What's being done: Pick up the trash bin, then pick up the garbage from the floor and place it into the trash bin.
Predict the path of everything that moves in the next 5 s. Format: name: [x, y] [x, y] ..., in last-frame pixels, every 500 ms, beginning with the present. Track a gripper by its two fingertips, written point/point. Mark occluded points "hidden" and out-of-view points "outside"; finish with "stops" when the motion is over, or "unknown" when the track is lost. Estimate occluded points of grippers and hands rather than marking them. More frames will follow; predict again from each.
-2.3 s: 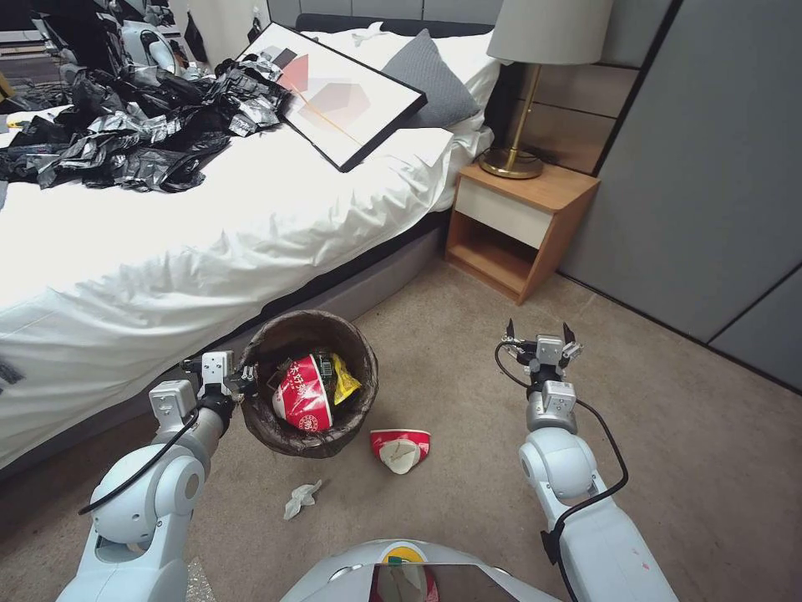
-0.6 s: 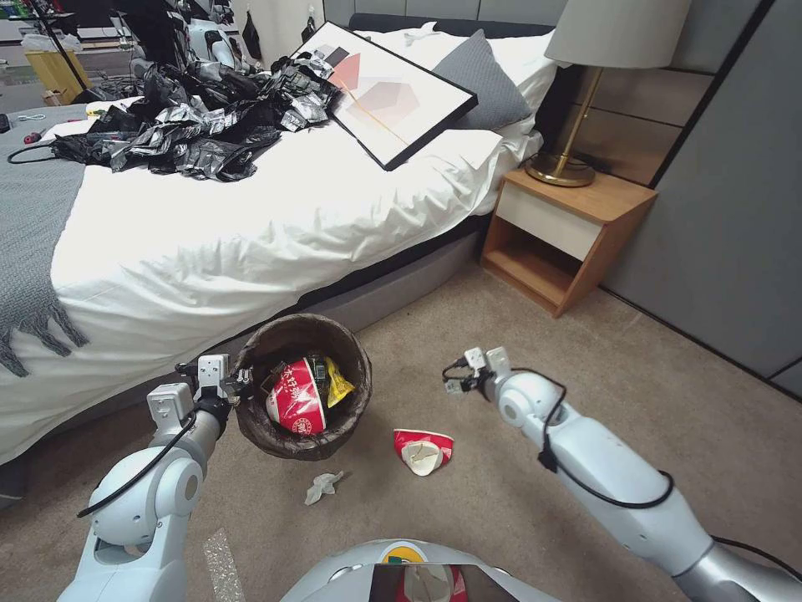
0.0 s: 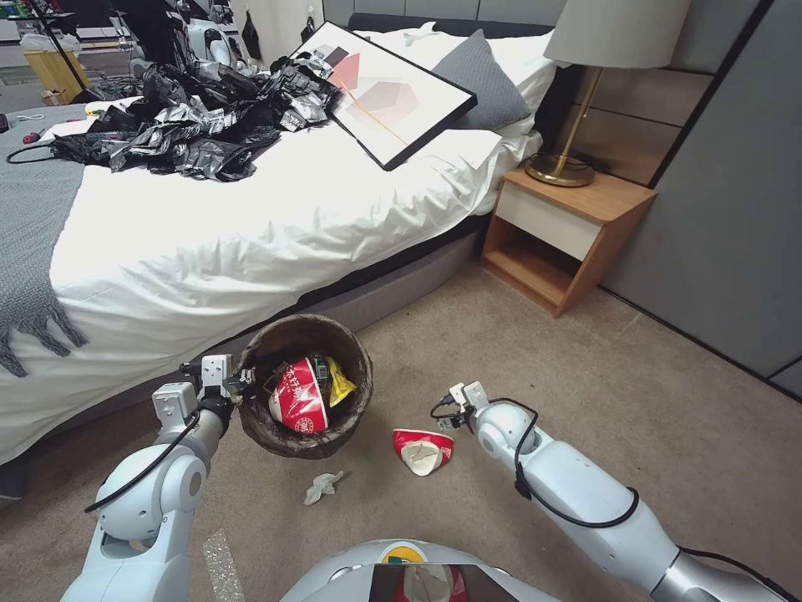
robot's right gripper: [469, 398]/[437, 415] [443, 396]/[412, 421] [420, 406]/[393, 436] [420, 428]/[393, 460] [427, 441]/[400, 474] [422, 448]/[407, 466] [419, 455]/[419, 455] [416, 453]/[416, 453] [415, 424]/[415, 424] [419, 417]/[412, 422] [430, 396]/[407, 414]

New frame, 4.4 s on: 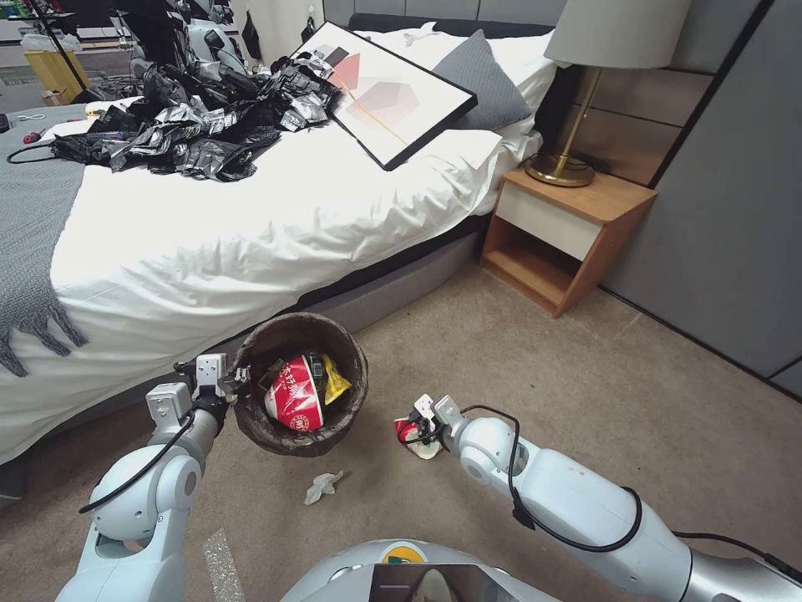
crushed red paper cup: [422, 436] [422, 436] [422, 436] [422, 436] [422, 436] [422, 435] [421, 434] [422, 432] [426, 429] [432, 421] [439, 374]
robot's right gripper: [417, 416]/[415, 418] [428, 401]/[407, 417] [440, 394]/[409, 419] [440, 408]/[411, 434] [447, 408]/[420, 434] [450, 408]/[425, 436] [440, 405]/[416, 433] [428, 413]/[411, 435] [422, 419]/[417, 426] [423, 419]/[423, 419] [434, 384]/[434, 385]

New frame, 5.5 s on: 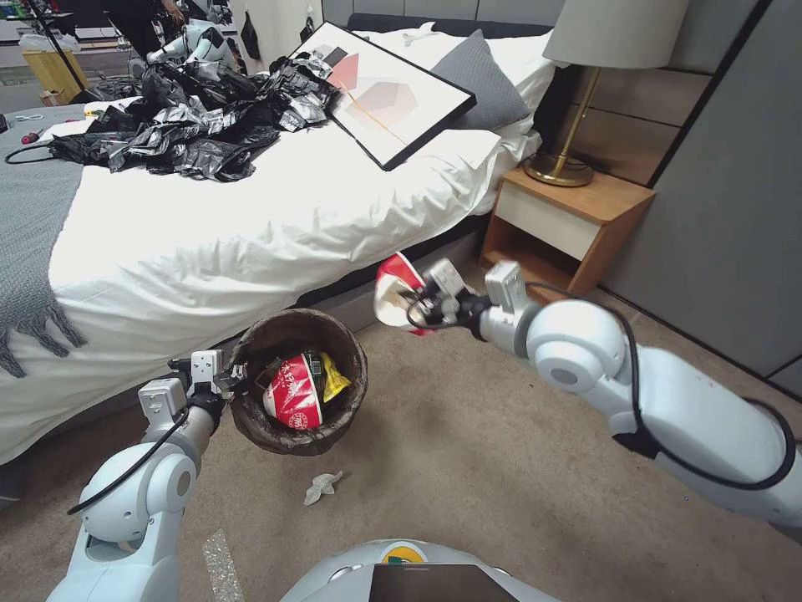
crushed red paper cup: [407, 295] [296, 315] [315, 347] [320, 363] [311, 389] stops
crumpled white tissue: [323, 487] [323, 487] [323, 487] [323, 487] [323, 487] [323, 487] [323, 487] [324, 486] [333, 482] [353, 476] [373, 471]
robot's right gripper: [398, 284]/[397, 284] [288, 308]/[288, 308] [307, 340]/[307, 340] [314, 343]/[305, 352] [311, 333]/[282, 361] [319, 286]/[276, 321] [532, 175]/[474, 188] [595, 294]/[537, 293] [573, 317]/[520, 315] stops

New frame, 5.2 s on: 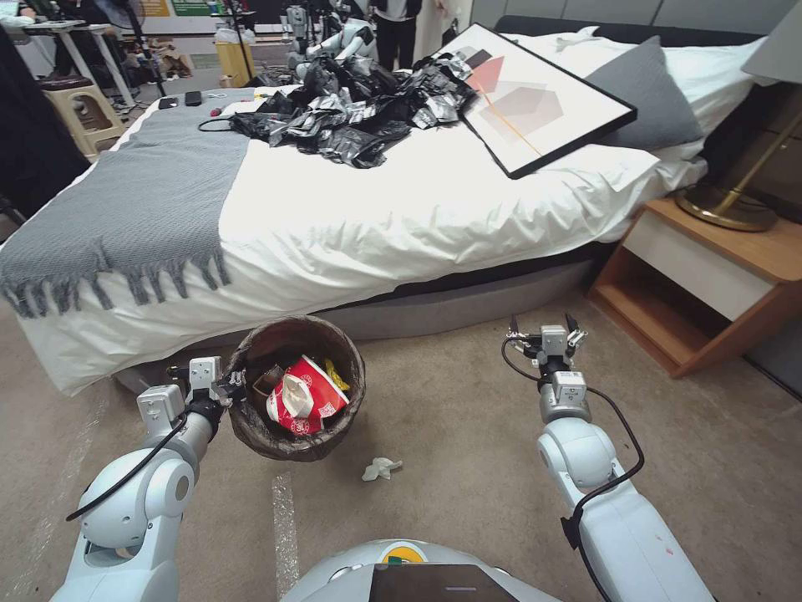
crumpled white tissue: [381, 469] [403, 468] [410, 469] stops
robot's right gripper: [568, 310]/[516, 312] [567, 310]/[515, 312] [547, 295]/[498, 304] [458, 332]/[423, 349] [449, 375]/[417, 395] [426, 400]/[397, 427] [414, 425]/[386, 457] [420, 443]/[393, 476] [412, 456]/[390, 484] [405, 469]/[398, 479] [405, 471]/[405, 471]

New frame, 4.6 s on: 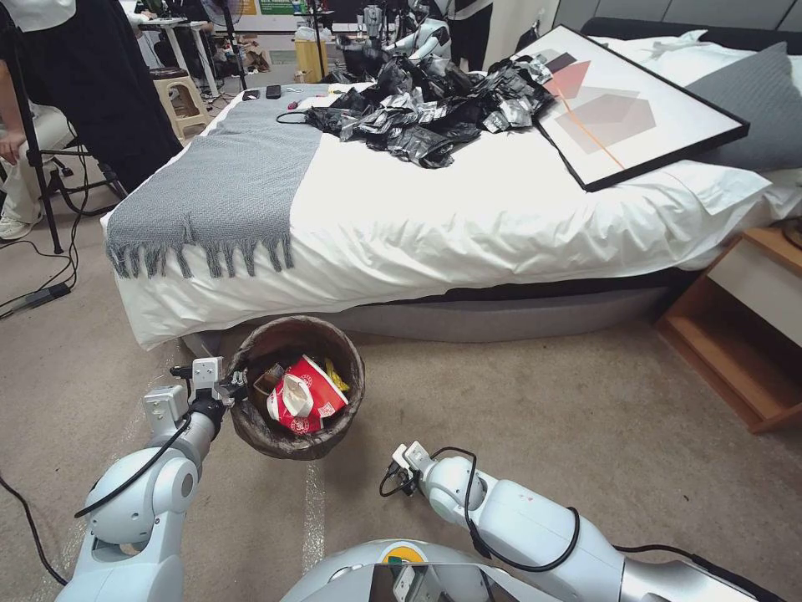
crumpled white tissue: [412, 470] [416, 467] [427, 414] [425, 357] [423, 301] [352, 332] [284, 376] [302, 383] [320, 390] stops
robot's right gripper: [405, 470]/[400, 477] [406, 470]/[406, 470] [415, 408]/[415, 408] [427, 337]/[427, 337] [424, 271]/[424, 271] [291, 276]/[291, 276] [266, 355]/[266, 355] [277, 357]/[277, 357] [288, 346]/[271, 360] [300, 322]/[259, 352] [450, 178]/[399, 198]

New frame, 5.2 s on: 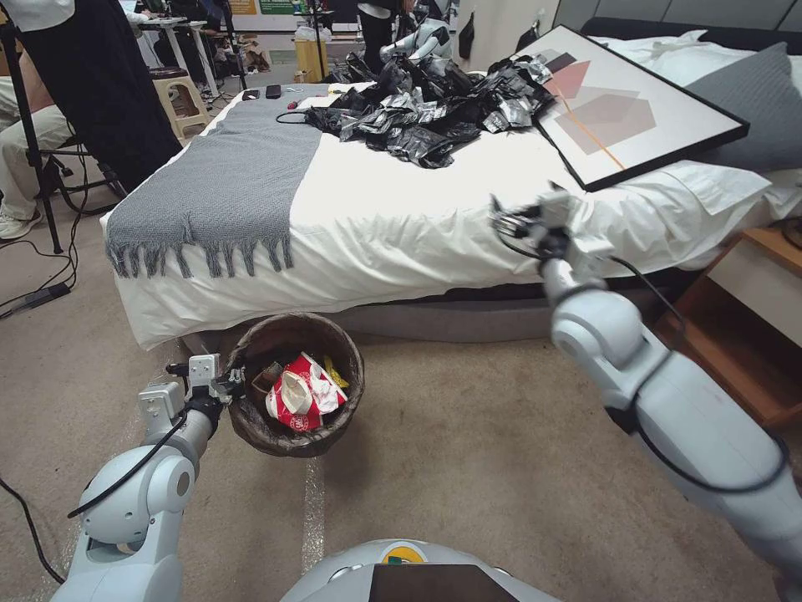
robot's right gripper: [563, 177]/[503, 187] [633, 307]/[571, 301] [610, 324]/[552, 317] [597, 322]/[540, 318] [584, 326]/[529, 323] [579, 327]/[525, 325] [576, 328]/[523, 326] [572, 330]/[519, 328] [569, 331]/[516, 329] stops

